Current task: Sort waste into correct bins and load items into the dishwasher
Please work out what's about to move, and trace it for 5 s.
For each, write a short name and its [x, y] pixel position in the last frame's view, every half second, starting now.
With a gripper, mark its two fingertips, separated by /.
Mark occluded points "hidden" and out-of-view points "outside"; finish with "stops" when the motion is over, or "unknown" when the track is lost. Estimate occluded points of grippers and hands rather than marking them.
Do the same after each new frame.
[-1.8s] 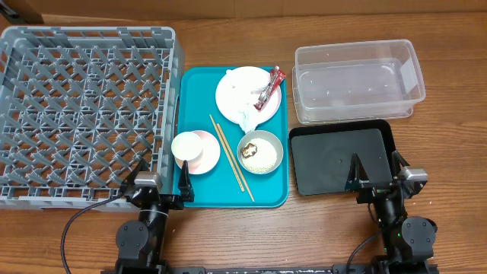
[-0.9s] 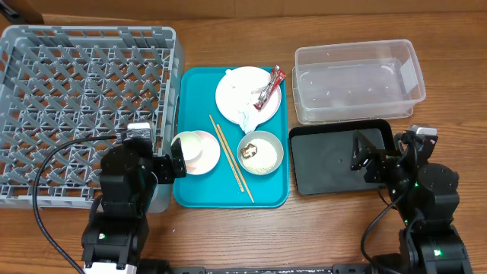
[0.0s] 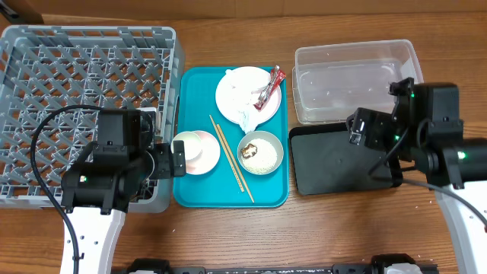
red wrapper: [269, 88] [269, 88] [269, 88] hidden hidden hidden hidden [344, 85] [350, 83] stops
crumpled white napkin: [243, 101] [243, 101] [243, 101] [243, 101] [241, 101] [240, 100] [240, 100] [240, 100] [240, 100] [240, 100] [288, 84]
robot's left gripper: [140, 156]/[183, 154] [128, 155]/[170, 148] [110, 159]/[150, 144] stops
robot's right gripper: [348, 122]/[388, 129] [328, 108]/[365, 109] [253, 84]/[283, 78] [253, 96]/[274, 97] [264, 99]/[268, 100] [286, 71]/[287, 71] [334, 57]/[357, 66] [247, 65]/[276, 61] [235, 93]/[261, 88] [245, 107]/[246, 107] [277, 61]/[278, 61]

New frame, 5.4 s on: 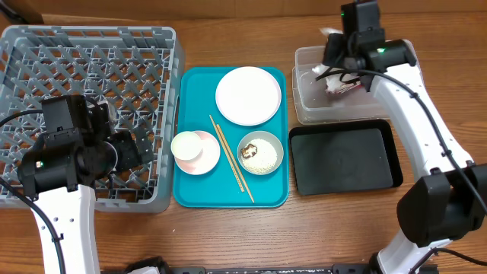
red wrapper: [350, 83] [356, 81] hidden [361, 80] stops
crumpled white napkin: [335, 67] [339, 82] stops
grey bowl: [260, 152] [260, 152] [260, 152] [260, 152] [260, 152] hidden hidden hidden hidden hidden [321, 148]
white rice: [260, 156] [260, 156] [260, 156] [260, 156] [260, 156] hidden hidden hidden hidden hidden [335, 156]
robot's right gripper: [332, 50]/[348, 53] [328, 61]/[365, 69] [332, 101]/[366, 108] [252, 152]/[276, 142] [239, 165]/[252, 158] [241, 167]/[248, 164] [242, 173]/[248, 170] [246, 169]/[247, 169] [244, 146]/[244, 146] [289, 121]/[290, 121] [316, 133]/[316, 133]

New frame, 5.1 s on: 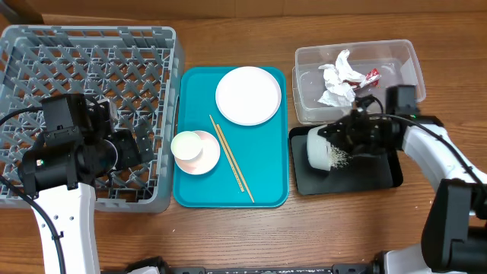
grey bowl: [321, 148] [333, 140] [349, 132] [326, 122] [289, 110] [262, 99] [250, 97] [248, 102] stops
robot's right gripper: [320, 134]/[320, 134] [341, 125]/[341, 125] [367, 116]/[366, 117] [334, 118]/[334, 118] [280, 111]/[280, 111] [246, 107]/[246, 107] [232, 90]/[232, 90] [234, 114]/[236, 112] [216, 107]/[241, 93] [194, 139]/[214, 132] [200, 153]/[211, 151]

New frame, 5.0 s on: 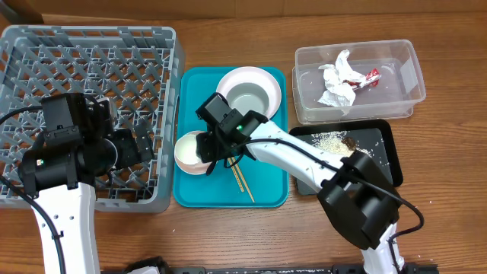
white cup: [190, 148] [207, 135] [230, 107] [241, 103] [242, 104] [243, 105] [237, 102] [198, 96] [113, 116] [101, 139] [104, 154]
robot's left gripper: [111, 155]/[151, 142] [111, 155]/[151, 142] [147, 126]/[184, 125] [214, 100]/[242, 125] [232, 92]/[250, 128] [236, 92]/[250, 126] [236, 93]/[247, 118] [183, 95]/[201, 108] [91, 129]/[117, 121] [87, 155]/[111, 143] [91, 162]/[118, 149]
robot's right gripper: [200, 153]/[211, 151] [219, 144]/[219, 144] [264, 97]/[265, 97] [254, 109]/[254, 109] [253, 112]/[253, 112] [253, 112]/[253, 112] [252, 112]/[253, 113] [284, 104]/[294, 108] [350, 109]/[365, 116] [354, 111]/[369, 118] [354, 112]/[370, 119]

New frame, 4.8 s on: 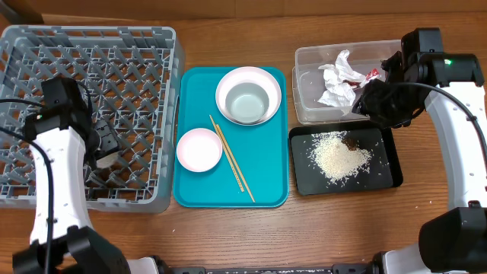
small pink bowl: [199, 150] [199, 150] [199, 150] [199, 150] [199, 150] [199, 150] [200, 148] [195, 124] [175, 110] [155, 97] [137, 88]
robot's left gripper: [89, 159]/[114, 147] [86, 165]/[123, 147] [92, 153]/[128, 134] [167, 116]/[205, 117] [208, 144]/[234, 150] [214, 154]/[228, 158] [222, 157]/[222, 158] [216, 125]/[216, 125] [159, 88]/[160, 88] [141, 86]/[141, 86] [137, 87]/[137, 87]
robot's right gripper: [354, 112]/[370, 118] [354, 112]/[370, 119] [354, 113]/[370, 119] [351, 111]/[373, 120] [346, 111]/[378, 124] stops

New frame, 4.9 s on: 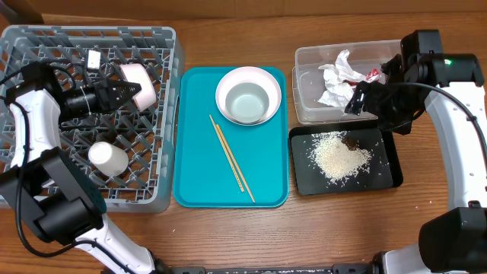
grey bowl: [247, 102] [247, 102] [247, 102] [247, 102] [247, 102] [247, 102] hidden hidden hidden hidden [138, 62]
small pink bowl: [139, 86] [131, 96] [124, 107] [119, 115] stops
robot's left gripper: [139, 86]/[139, 86] [127, 99]/[132, 96] [119, 106]/[130, 95] [156, 94]/[175, 90] [242, 84]/[271, 101] [257, 93]/[280, 110] [256, 113]/[256, 113] [250, 96]/[250, 96] [190, 50]/[190, 50] [156, 48]/[156, 48] [136, 59]/[136, 59]
robot's right gripper: [346, 112]/[378, 125] [346, 112]/[378, 125] [347, 113]/[378, 126] [346, 115]/[382, 130] [358, 120]/[397, 135] stops

